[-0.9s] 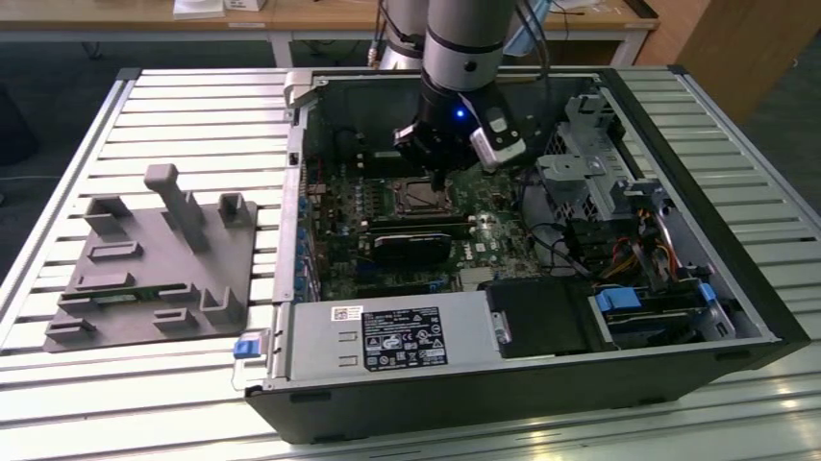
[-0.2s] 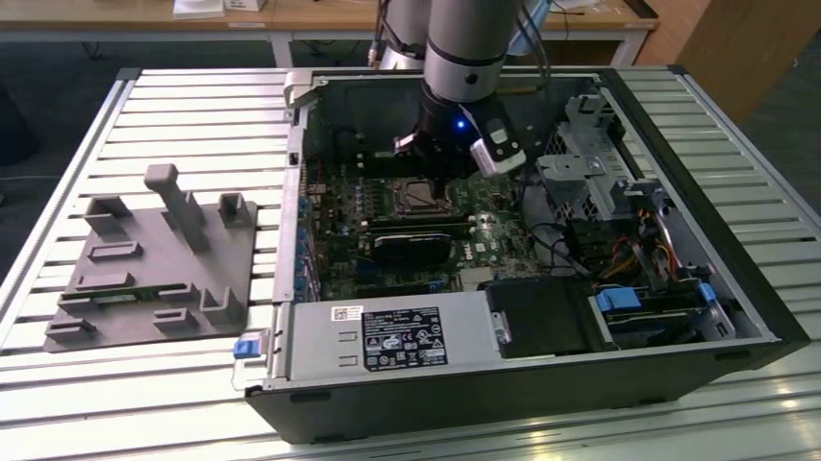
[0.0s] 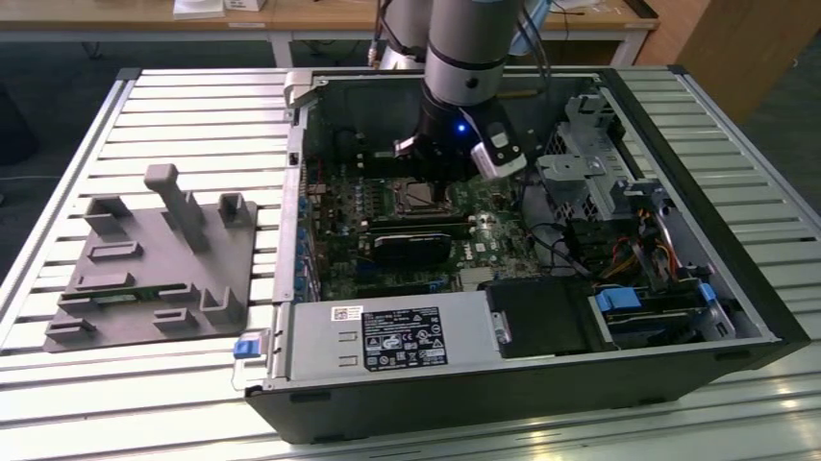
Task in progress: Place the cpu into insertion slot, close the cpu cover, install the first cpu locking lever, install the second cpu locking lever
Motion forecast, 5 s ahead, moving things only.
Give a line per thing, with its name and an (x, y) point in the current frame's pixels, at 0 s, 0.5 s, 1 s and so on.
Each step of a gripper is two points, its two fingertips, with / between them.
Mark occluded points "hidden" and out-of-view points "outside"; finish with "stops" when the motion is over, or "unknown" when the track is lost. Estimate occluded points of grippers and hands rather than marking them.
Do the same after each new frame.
gripper: (436, 202)/(436, 202) (436, 206)/(435, 206) (422, 209)/(422, 209) (420, 210)/(420, 210) (413, 211)/(413, 211) (411, 212)/(411, 212) (407, 217)/(407, 217) (405, 220)/(404, 220) stops

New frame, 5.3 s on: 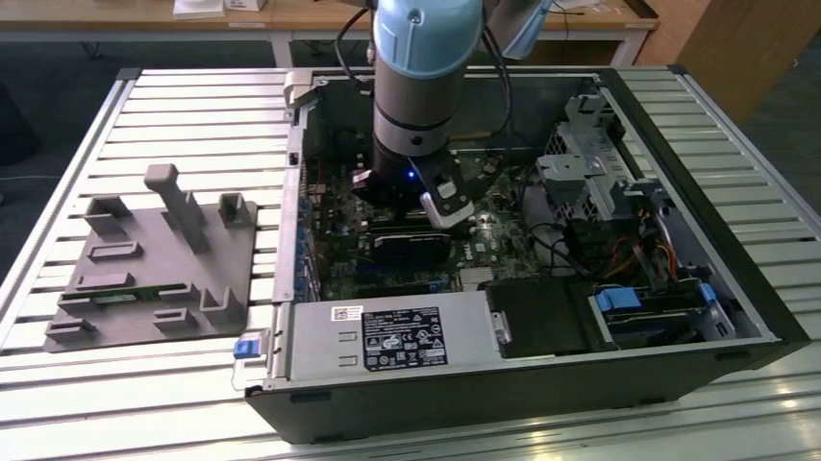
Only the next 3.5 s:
gripper: (399, 222)/(399, 222) (398, 220)/(398, 220) (398, 219)/(397, 219) (395, 217)/(395, 217) (394, 216)/(394, 216) (394, 213)/(394, 213) (394, 206)/(394, 206) (394, 199)/(394, 199)

